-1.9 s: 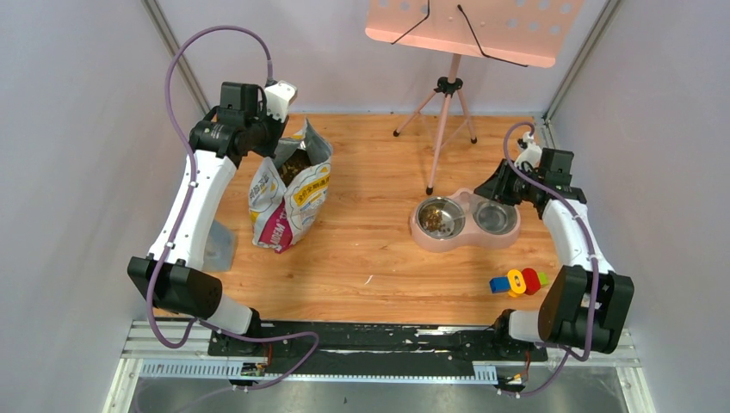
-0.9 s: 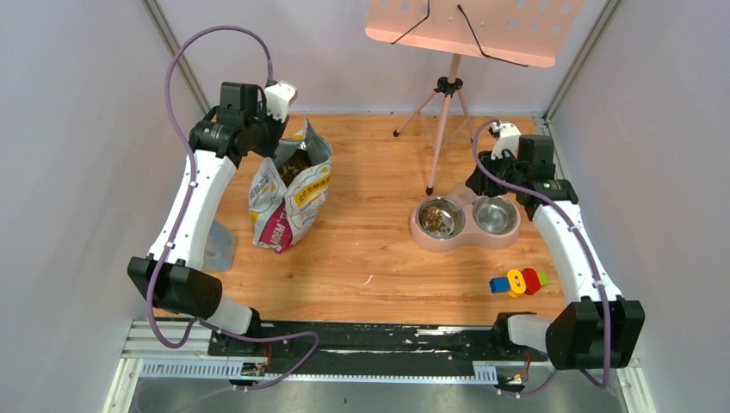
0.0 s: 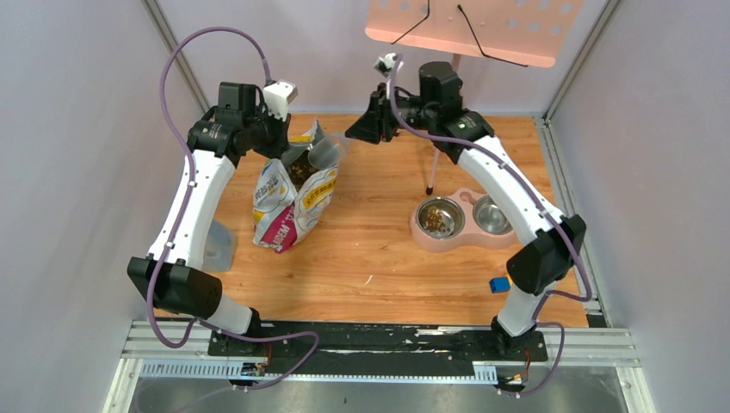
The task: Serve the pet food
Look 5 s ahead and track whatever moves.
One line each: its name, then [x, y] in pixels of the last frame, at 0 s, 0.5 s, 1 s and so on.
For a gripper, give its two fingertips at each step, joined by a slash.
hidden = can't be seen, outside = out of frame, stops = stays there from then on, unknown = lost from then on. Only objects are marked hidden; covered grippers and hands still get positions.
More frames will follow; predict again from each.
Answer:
clear plastic scoop: [328, 149] [306, 168] [294, 187] [294, 188] [295, 179] [302, 168] [308, 157] [314, 150] [320, 153] [327, 154] [341, 143]
robot's right gripper: [348, 132]/[351, 128] [319, 152]/[323, 147] [304, 168]/[307, 162] [302, 174]/[306, 168] [311, 167]/[314, 166] [324, 143]/[327, 145] [340, 133]/[342, 138] [341, 120]/[343, 124] [350, 122]/[352, 127] [354, 130]/[355, 135] [370, 121]/[371, 127]

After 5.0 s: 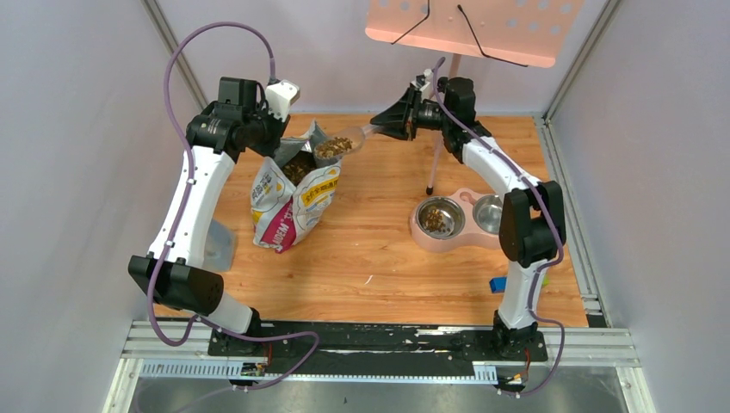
clear plastic scoop: [342, 143] [372, 145] [406, 158] [441, 171] [474, 189] [508, 210] [525, 225] [517, 223] [531, 205] [473, 187] [398, 170]
robot's right gripper: [372, 121]/[373, 127] [399, 127]/[400, 133] [440, 136]/[440, 142] [475, 156]/[474, 162] [514, 187]/[512, 192] [555, 206]/[554, 211] [555, 221]/[556, 227] [545, 212]/[549, 216] [545, 195]/[552, 198] [510, 161]/[518, 162] [419, 135]/[424, 132]

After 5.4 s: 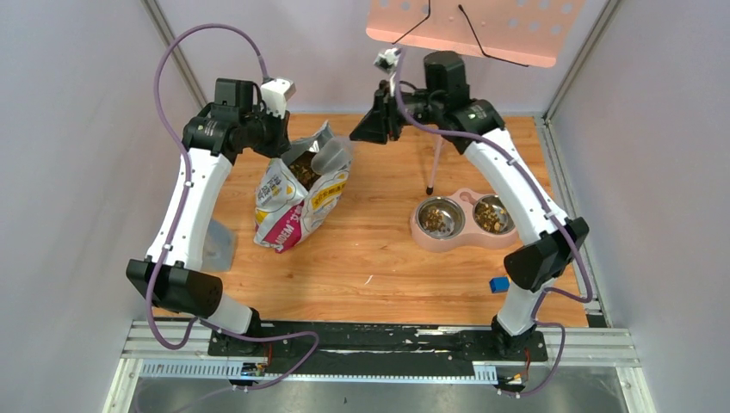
clear plastic scoop: [333, 154] [316, 157] [300, 179] [297, 185] [295, 178] [300, 166] [310, 156] [319, 151] [321, 151] [349, 148] [379, 146]
robot's left gripper: [292, 148]/[292, 148] [293, 149]/[293, 149] [296, 148]/[296, 148] [296, 147]/[296, 147] [290, 145]/[290, 145] [281, 145]/[281, 145] [279, 144]/[279, 144] [278, 144]/[278, 144] [279, 144]/[279, 144] [275, 143]/[275, 143] [272, 142]/[272, 142]
robot's right gripper: [351, 135]/[354, 131] [330, 138]/[333, 132] [308, 165]/[311, 159] [308, 169]/[312, 165] [310, 158]/[315, 157] [321, 139]/[324, 142] [335, 135]/[338, 139] [345, 131]/[349, 134] [349, 129]/[351, 134] [357, 131]/[358, 138] [379, 130]/[379, 136]

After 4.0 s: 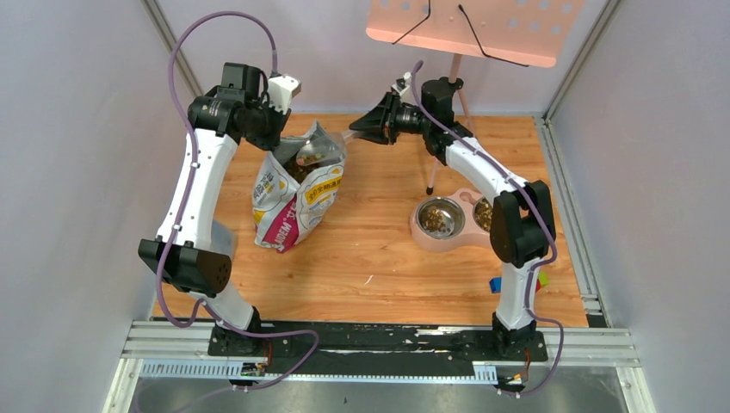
clear plastic scoop: [322, 151] [351, 148] [380, 145] [417, 155] [462, 188] [468, 202] [476, 195] [465, 184] [373, 144] [342, 149] [317, 158]
robot's right gripper: [349, 128]/[351, 133] [358, 130]/[359, 137] [381, 130]/[381, 137] [443, 138]/[442, 143] [491, 177]/[491, 181] [493, 194]/[495, 198] [491, 183]/[497, 185] [479, 174]/[486, 173] [392, 136]/[396, 132] [349, 122]/[352, 117] [332, 142]/[335, 136]

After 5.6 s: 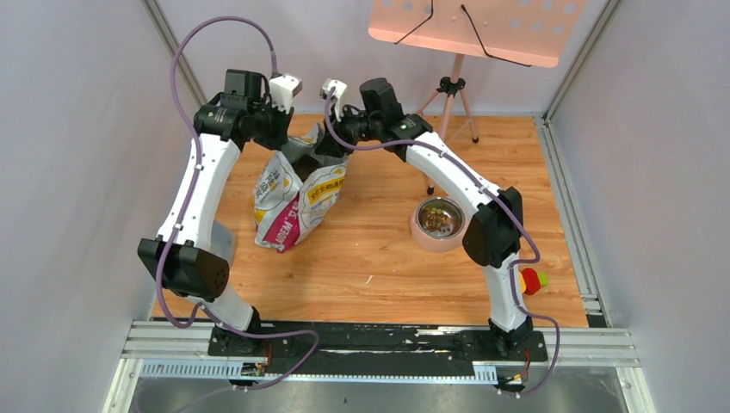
clear plastic scoop: [303, 168] [297, 180] [293, 180] [285, 179] [283, 177] [285, 172] [295, 162] [300, 158] stops
robot's left gripper: [288, 141]/[288, 141] [283, 140]/[283, 140] [279, 139]/[279, 139] [268, 136]/[268, 136] stops
robot's right gripper: [316, 151]/[319, 146] [309, 163]/[312, 158] [304, 167]/[308, 162] [295, 168]/[299, 164] [295, 169]/[299, 167] [303, 159]/[306, 160] [313, 142]/[316, 145] [324, 138]/[326, 142] [319, 135]/[322, 137] [321, 135]/[325, 135] [324, 134]/[328, 135]

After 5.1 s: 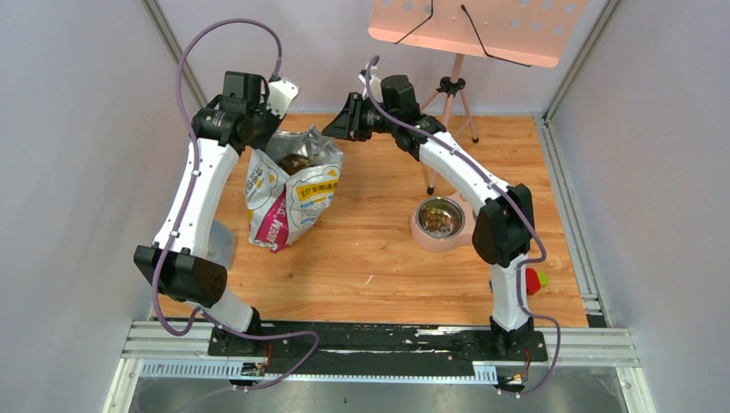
clear plastic scoop: [301, 156] [308, 156] [311, 154] [308, 158] [303, 171] [299, 177] [306, 163] [322, 152] [343, 149] [389, 151] [419, 160]
robot's left gripper: [262, 136]/[262, 136] [261, 137]/[261, 137] [261, 137]/[261, 137] [263, 137]/[263, 137] [278, 145]/[278, 145] [283, 146]/[283, 146] [277, 143]/[277, 143] [270, 139]/[270, 139] stops
robot's right gripper: [325, 132]/[330, 133] [340, 136]/[342, 141] [340, 132]/[341, 138] [333, 119]/[335, 122] [309, 157]/[313, 154] [308, 161]/[313, 159] [331, 140]/[333, 144] [348, 129]/[349, 135] [370, 126]/[370, 132] [412, 133]/[411, 139] [459, 153]/[458, 159]

